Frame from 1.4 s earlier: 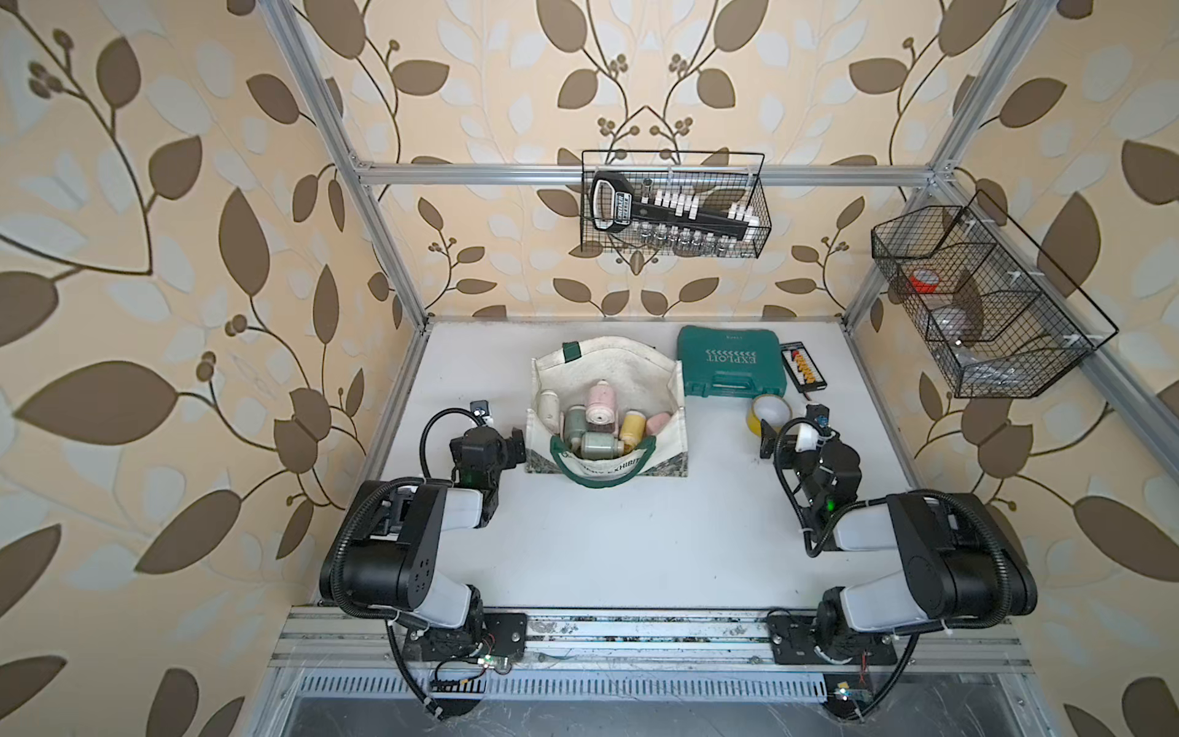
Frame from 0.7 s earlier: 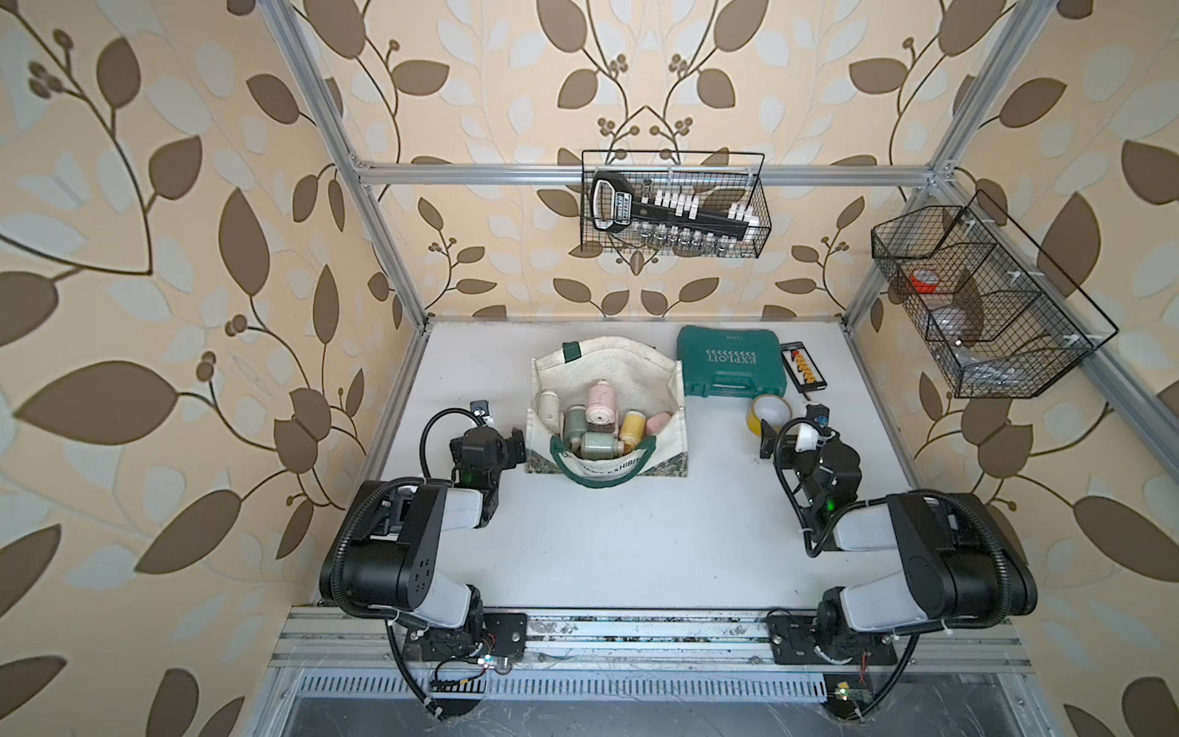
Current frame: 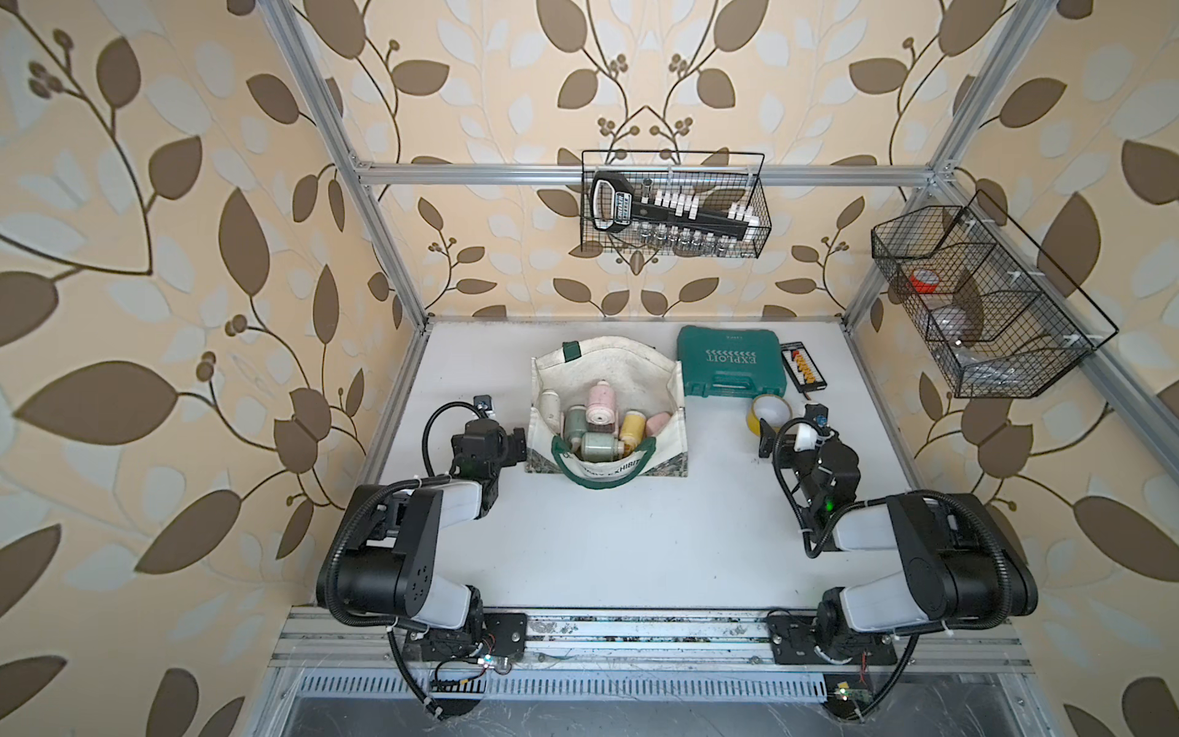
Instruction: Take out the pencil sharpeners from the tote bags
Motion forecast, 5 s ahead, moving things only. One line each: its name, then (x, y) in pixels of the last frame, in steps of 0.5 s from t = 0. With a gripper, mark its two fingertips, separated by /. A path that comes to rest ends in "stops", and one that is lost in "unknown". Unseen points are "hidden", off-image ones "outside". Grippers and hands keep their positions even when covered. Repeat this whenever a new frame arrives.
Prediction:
robot's left gripper: (473, 435)/(517, 430) (452, 426)/(497, 410) (449, 442)/(492, 420) (450, 451)/(493, 427) stops
robot's right gripper: (761, 421)/(806, 420) (831, 349)/(870, 379) (706, 344)/(747, 356) (594, 387)/(629, 381) (571, 393)/(604, 392) (578, 410)/(612, 409) (581, 408)/(615, 408) (579, 399)/(614, 402) (584, 402)/(613, 404) (583, 404)/(608, 404) (596, 376)/(619, 379)

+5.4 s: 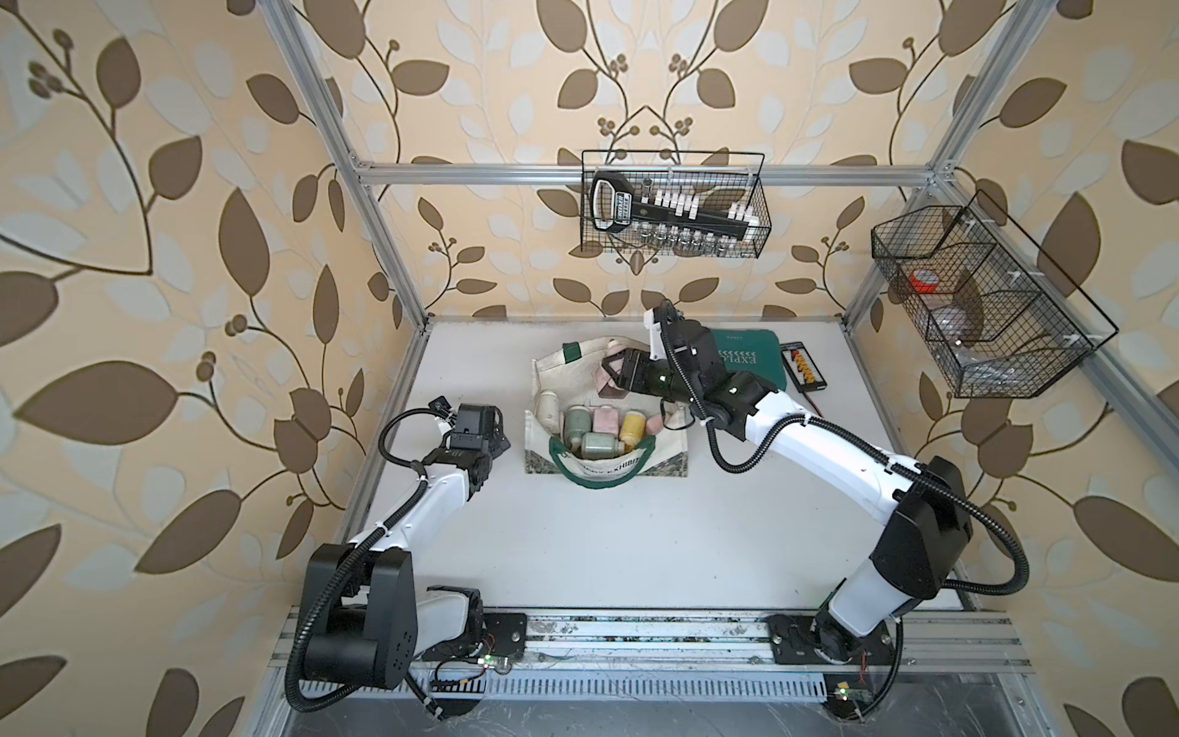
pink crank pencil sharpener: (615, 370) (692, 347) (734, 377) (737, 427) (724, 443) (719, 444) (718, 444) (720, 446) (726, 447) stops
robot's right gripper: (605, 363)/(625, 368) (668, 326)/(686, 334) (754, 358)/(769, 371) (730, 410)/(744, 422) (719, 431)/(733, 442) (713, 434)/(727, 444) (712, 433)/(726, 443) (712, 439)/(730, 452) (713, 441)/(735, 455) (723, 437)/(751, 454) (741, 430)/(779, 449)

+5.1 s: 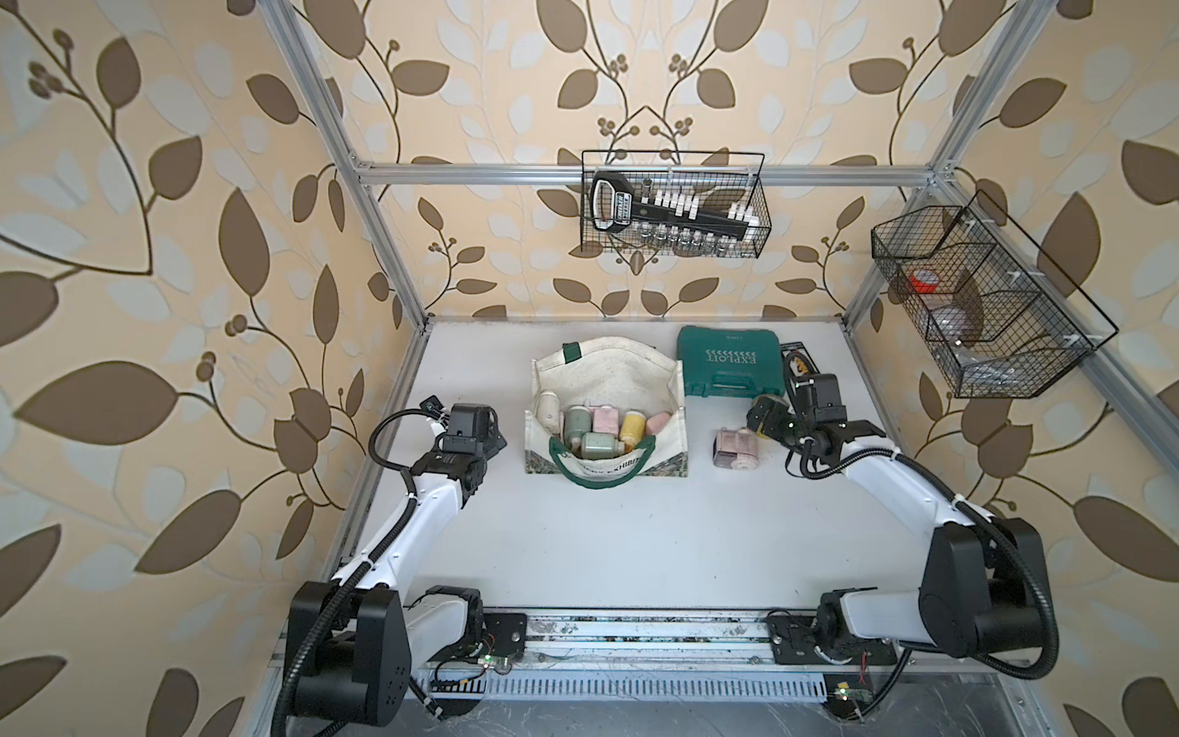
cream tote bag with green handles: (606, 413) (606, 413) (606, 413) (606, 413) (606, 413) (606, 413) (604, 420) (603, 434) stops
white pencil sharpener: (549, 409) (549, 409) (549, 409) (549, 409) (549, 409) (549, 409) (547, 422) (550, 454) (565, 467) stops
robot's left gripper: (442, 460)/(483, 432) (442, 482)/(478, 445) (453, 496)/(490, 464) (462, 419)/(496, 391) (507, 398)/(535, 384) (533, 398)/(547, 394) (527, 416)/(527, 416) (529, 448)/(530, 448) stops
robot's right gripper: (750, 415)/(789, 435) (695, 338)/(736, 347) (582, 401)/(618, 392) (601, 424)/(637, 415) (602, 419)/(637, 412) (603, 418)/(638, 412) (606, 419)/(640, 414) (595, 440)/(629, 434) (596, 450)/(629, 444) (592, 463)/(630, 455) (586, 463)/(629, 459)

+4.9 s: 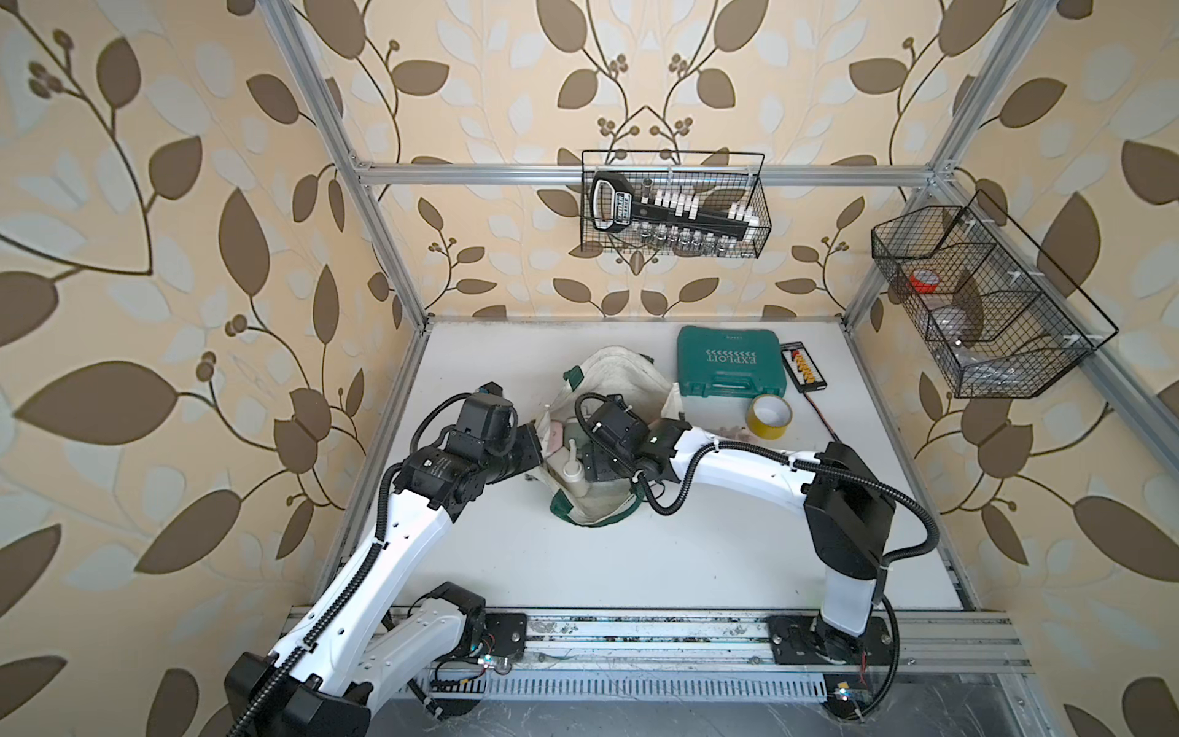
green crank pencil sharpener: (604, 464) hidden hidden hidden hidden (604, 432) (606, 387) (678, 401) (750, 416) (785, 445) (788, 464)
robot's left gripper: (535, 446)/(536, 446) (535, 444)/(536, 444) (536, 444)/(537, 444) (537, 445)/(538, 445) (537, 444)/(538, 443) (539, 435)/(540, 434) (547, 415)/(548, 415) stops
robot's right gripper: (587, 464)/(628, 459) (584, 465)/(629, 462) (586, 470)/(628, 468) (587, 482)/(629, 476) (589, 482)/(626, 475) (591, 431)/(630, 427) (589, 389)/(627, 387) (633, 347)/(671, 350) (745, 376)/(782, 391) (778, 450)/(816, 469) (777, 458)/(814, 478)

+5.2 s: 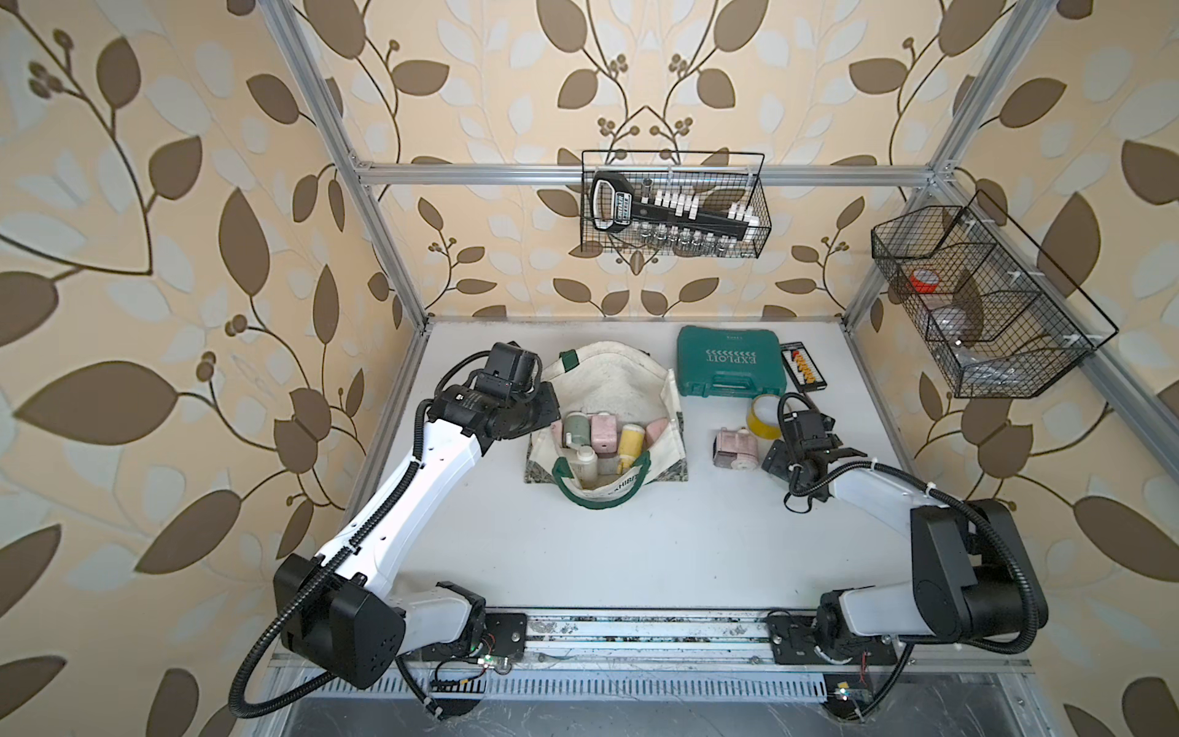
cream tote bag with green handles: (606, 424) (606, 424) (606, 424) (606, 424) (606, 431) (604, 443) stops
robot's left gripper: (550, 410)/(551, 410) (549, 411)/(550, 411) (549, 411)/(550, 410) (548, 412)/(549, 412) (544, 435)/(545, 435) (545, 447)/(546, 447) (542, 464)/(543, 463) stops
robot's right gripper: (775, 461)/(812, 481) (774, 458)/(811, 477) (770, 456)/(812, 478) (767, 396)/(811, 419) (652, 381)/(686, 378) (595, 424)/(623, 417) (592, 444)/(618, 439) (576, 451)/(596, 445) (584, 491)/(608, 478) (572, 497)/(599, 481) (569, 493)/(593, 478)

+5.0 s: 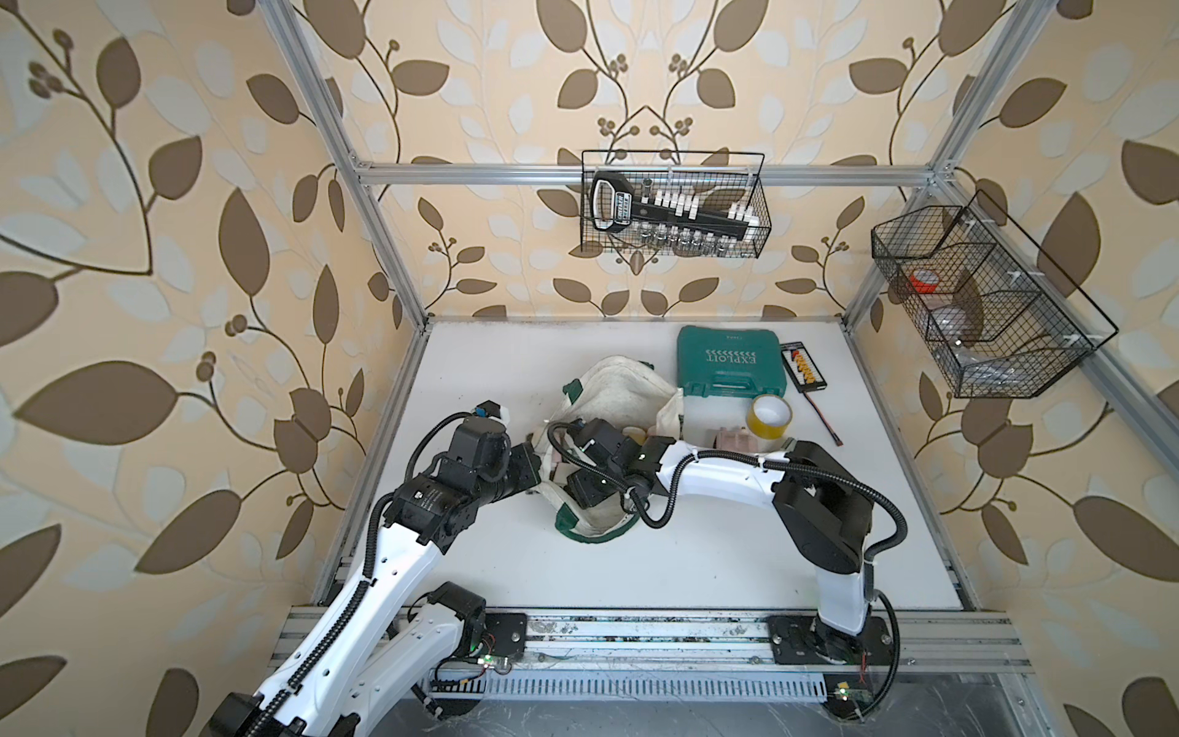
cream tote bag with green handles: (604, 448) (602, 448) (602, 446) (604, 440) (604, 432) (606, 421) (589, 413) stops
white pencil sharpener: (577, 479) (575, 477) (577, 468) (592, 422) (649, 367) (707, 380) (692, 412) (686, 423) stops
robot's left gripper: (537, 461)/(538, 461) (535, 460)/(536, 460) (537, 457)/(538, 457) (541, 443)/(542, 443) (551, 423)/(552, 422) (531, 399)/(532, 399) (507, 392)/(508, 391) (499, 395)/(500, 394) (500, 396)/(501, 395) (501, 396)/(502, 396) (508, 410)/(508, 410)
robot's right gripper: (569, 493)/(593, 479) (571, 494)/(587, 484) (580, 480)/(595, 470) (595, 436)/(611, 429) (644, 390)/(659, 387) (709, 396)/(724, 399) (691, 425)/(705, 430) (681, 436)/(695, 442) (677, 431)/(698, 440) (677, 429)/(705, 441) (683, 367)/(708, 374)

